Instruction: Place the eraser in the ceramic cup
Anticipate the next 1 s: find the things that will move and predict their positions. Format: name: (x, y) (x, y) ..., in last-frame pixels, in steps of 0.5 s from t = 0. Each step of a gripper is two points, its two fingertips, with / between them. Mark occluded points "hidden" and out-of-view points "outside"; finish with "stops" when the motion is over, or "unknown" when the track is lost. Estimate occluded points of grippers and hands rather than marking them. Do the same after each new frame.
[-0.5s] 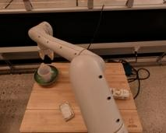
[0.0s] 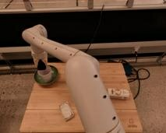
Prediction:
black eraser: (41, 65) (41, 69) (45, 69)
robot's right gripper: (44, 68)/(40, 68) (50, 71)/(35, 73) (54, 71)/(36, 73)

